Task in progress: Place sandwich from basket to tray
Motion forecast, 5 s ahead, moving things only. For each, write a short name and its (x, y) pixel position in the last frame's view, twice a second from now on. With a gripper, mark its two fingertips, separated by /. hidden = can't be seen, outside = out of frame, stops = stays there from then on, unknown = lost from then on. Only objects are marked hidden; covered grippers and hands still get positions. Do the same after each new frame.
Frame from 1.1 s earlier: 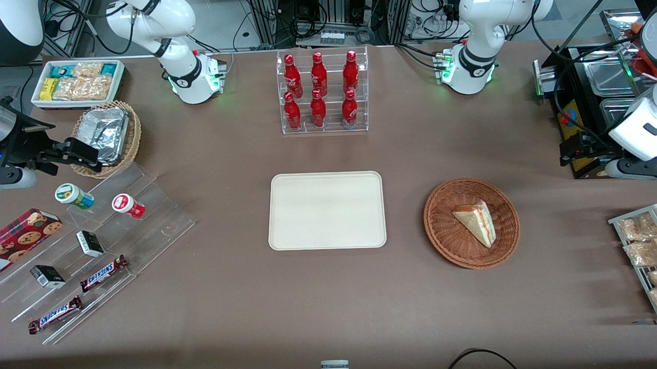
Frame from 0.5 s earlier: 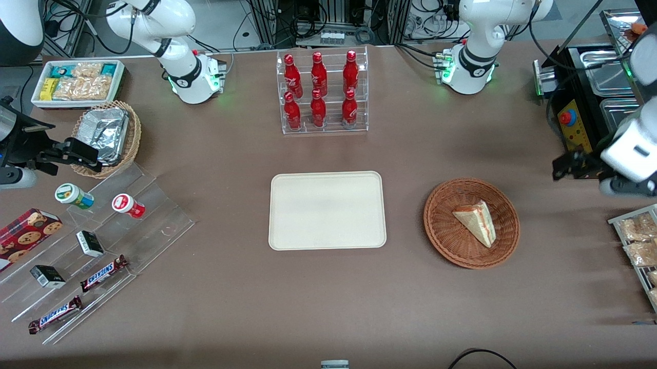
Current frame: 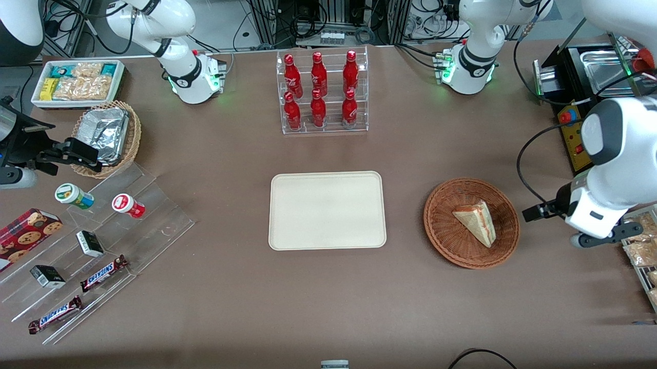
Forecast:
triangular sandwich: (476, 222) (476, 222) (476, 222) (476, 222) (476, 222) (476, 223) (475, 224) (425, 226) (375, 223) (348, 218) (343, 216)
gripper: (527, 218)/(560, 209) (489, 233)/(516, 216) (476, 234)/(500, 218) (472, 229)/(494, 213) (469, 225)/(491, 210) (474, 217)/(484, 210) (478, 216)/(484, 212) (420, 215)/(425, 213) (365, 214)/(370, 214) (347, 207)/(352, 207) (342, 206)/(347, 206)

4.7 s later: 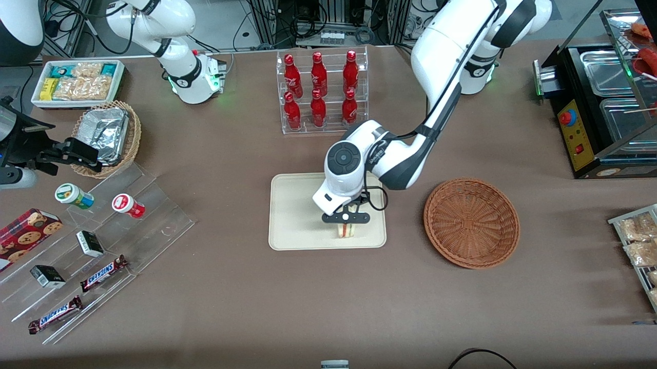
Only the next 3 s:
gripper: (345, 206)/(350, 206) (340, 205)/(345, 205) (332, 206)/(351, 206) (339, 203)/(370, 201) (413, 176)/(453, 172) (493, 159)/(537, 161) (554, 151)/(601, 154)

